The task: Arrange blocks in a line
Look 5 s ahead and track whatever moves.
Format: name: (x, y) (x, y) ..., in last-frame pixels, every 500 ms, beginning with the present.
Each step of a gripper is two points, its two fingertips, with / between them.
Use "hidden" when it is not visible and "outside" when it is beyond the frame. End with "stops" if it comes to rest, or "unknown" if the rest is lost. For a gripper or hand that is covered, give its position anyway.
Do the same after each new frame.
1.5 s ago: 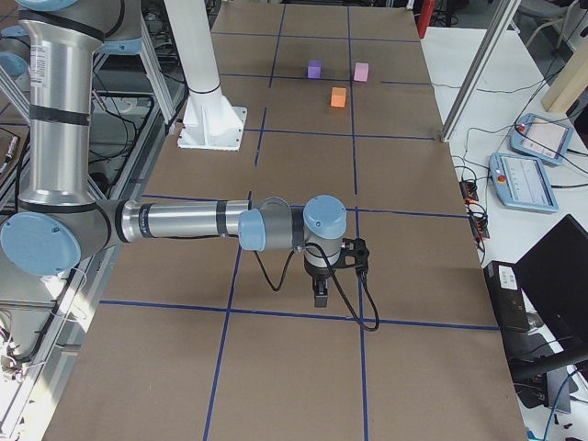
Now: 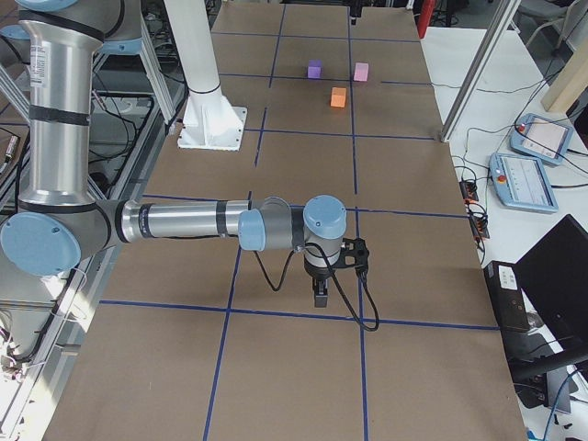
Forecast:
orange block: (338, 97) (338, 97) (338, 97) (338, 97) (338, 97) (339, 97) (339, 88) (339, 78) (339, 68) stops
right gripper: (354, 25)/(354, 20) (348, 63)/(349, 58) (344, 85)/(345, 79) (341, 96)/(341, 90) (336, 102)/(337, 95) (336, 101)/(337, 95) (336, 92)/(337, 86) (336, 81)/(337, 76) (337, 71)/(338, 65) (342, 58)/(342, 53) (347, 46)/(347, 41)

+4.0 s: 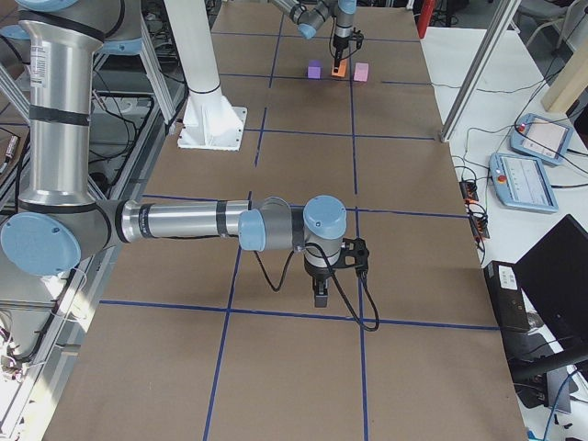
right gripper: (336, 72)/(337, 66) (341, 59)/(342, 54) (346, 47)/(346, 42) outside outside outside outside outside outside outside outside

